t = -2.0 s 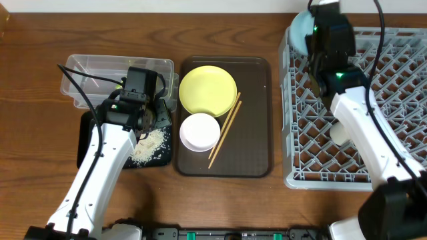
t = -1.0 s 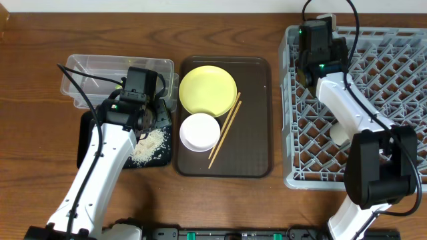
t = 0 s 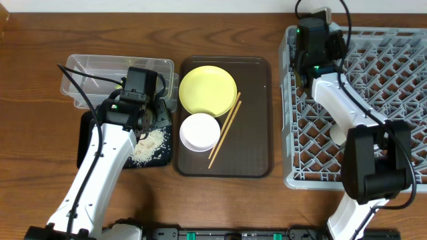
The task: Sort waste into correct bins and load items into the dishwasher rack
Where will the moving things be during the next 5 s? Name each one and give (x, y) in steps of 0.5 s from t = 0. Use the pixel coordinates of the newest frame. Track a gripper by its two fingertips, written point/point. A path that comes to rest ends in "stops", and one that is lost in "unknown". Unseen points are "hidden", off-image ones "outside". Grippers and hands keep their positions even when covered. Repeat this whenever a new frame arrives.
light blue bowl: (324, 41) (317, 51) (307, 63) (302, 69) (302, 69) (302, 69) (302, 69) (302, 69) hidden (302, 69) (302, 69)
pale pink bowl: (199, 132) (199, 132) (199, 132) (199, 132) (199, 132) (200, 132) (204, 133) (215, 125) (258, 79) (312, 34) (358, 27)
robot's left gripper: (141, 119)/(161, 114) (141, 119)/(161, 114) (140, 120)/(162, 114) (132, 127)/(155, 120) (113, 133)/(137, 122) stops
robot's right gripper: (339, 36)/(339, 36) (330, 50)/(330, 50) (309, 74)/(323, 71) (268, 74)/(284, 69) (214, 115)/(227, 108) (214, 130)/(221, 128) (219, 128)/(220, 128) (231, 120)/(231, 120) (272, 77)/(272, 77) (340, 29)/(340, 29) (393, 16)/(393, 16)

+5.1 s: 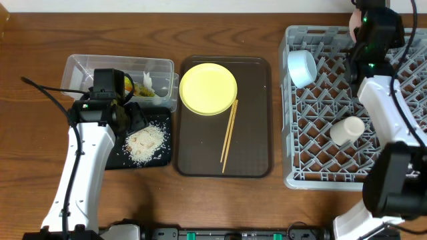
pale pink bowl: (366, 27) hidden (370, 36) (359, 44) (346, 55) (338, 62) stops
wooden chopstick: (230, 137) (230, 137) (230, 137) (230, 137) (230, 137) (230, 137) (230, 137) (230, 137) (230, 137) (233, 137) (244, 136)
robot's right gripper: (393, 19)/(393, 19) (381, 35)/(381, 35) (381, 34)/(381, 34) (377, 44)/(377, 44) (359, 57)/(363, 56) (330, 69)/(345, 68) (259, 85)/(274, 82) (232, 119)/(243, 118) (229, 131)/(240, 130) (232, 131)/(243, 130) (238, 132)/(240, 132)

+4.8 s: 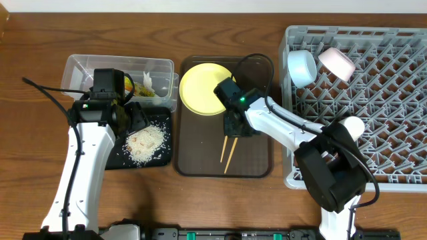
wooden chopstick: (236, 138) (259, 132) (282, 126) (298, 121) hidden hidden hidden hidden hidden hidden hidden
wooden chopstick: (228, 127) (228, 127) (228, 127) (228, 127) (228, 127) (228, 127) (228, 127) (228, 127) (238, 127) (257, 118) (280, 111)
robot's right gripper: (237, 132)/(241, 132) (240, 131)/(240, 131) (264, 112)/(264, 112) (302, 112)/(302, 112) (296, 121)/(300, 121) (286, 104)/(308, 105) (238, 100)/(267, 95) (216, 126)/(239, 121) (235, 128)/(241, 128) (258, 116)/(258, 116) (285, 107)/(285, 107)

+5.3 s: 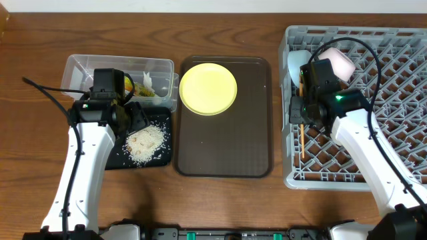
wooden chopstick: (302, 116) (296, 127) (296, 128) stops
yellow plate: (208, 89) (208, 89) (208, 89) (208, 89) (210, 89) (221, 92) (267, 86) (321, 90) (336, 102) (331, 104) (327, 104)
robot's right gripper: (301, 112)/(301, 112) (297, 116)/(302, 117) (284, 89)/(294, 89) (237, 86)/(253, 84) (229, 92)/(242, 93) (241, 97)/(241, 97) (294, 76)/(294, 76) (373, 74)/(373, 74) (369, 90)/(369, 90) (341, 81)/(345, 80) (315, 83)/(334, 82)

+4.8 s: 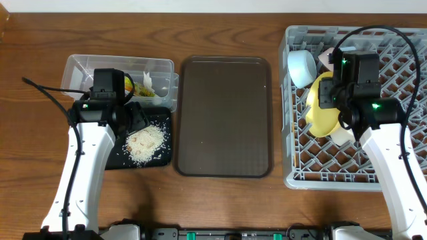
robot's left gripper: (115, 130)/(138, 119) (131, 128)/(157, 124) (124, 136)/(151, 132) (108, 150)/(145, 145) stops
robot's right gripper: (325, 85)/(339, 84) (306, 95)/(324, 95) (310, 112)/(336, 113) (313, 141)/(350, 142) (313, 153)/(349, 155) (318, 145)/(358, 143) (318, 136)/(358, 133) (306, 140)/(343, 133) stops

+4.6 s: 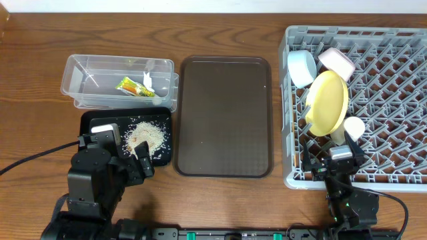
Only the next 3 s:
robot's left gripper: (108, 150)/(145, 145) (107, 149)/(145, 143) (115, 141)/(148, 136) (117, 139)/(149, 135) stops

